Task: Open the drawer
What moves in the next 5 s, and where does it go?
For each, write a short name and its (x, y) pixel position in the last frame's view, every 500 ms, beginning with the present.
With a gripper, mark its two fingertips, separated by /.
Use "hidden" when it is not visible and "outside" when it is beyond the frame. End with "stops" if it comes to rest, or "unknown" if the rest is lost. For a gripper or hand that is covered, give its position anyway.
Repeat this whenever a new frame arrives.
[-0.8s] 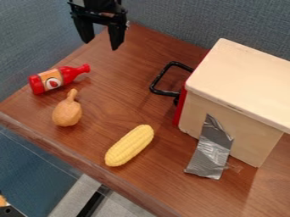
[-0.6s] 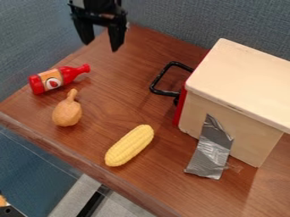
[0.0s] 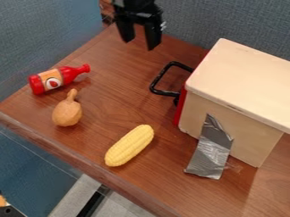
wooden drawer with red front: (217, 102) (217, 102) (217, 102) (217, 102) (217, 102) (213, 101) (199, 95) (185, 89) (176, 85) (169, 82) (166, 80)
black robot gripper: (129, 41)/(152, 49) (146, 50)/(170, 59) (148, 64)/(173, 74) (151, 77)/(176, 88) (155, 83)/(164, 86) (152, 81)/(160, 84) (139, 76)/(147, 79) (125, 70)/(133, 73) (118, 63)/(126, 66) (112, 56)/(120, 59) (110, 54)/(118, 57)

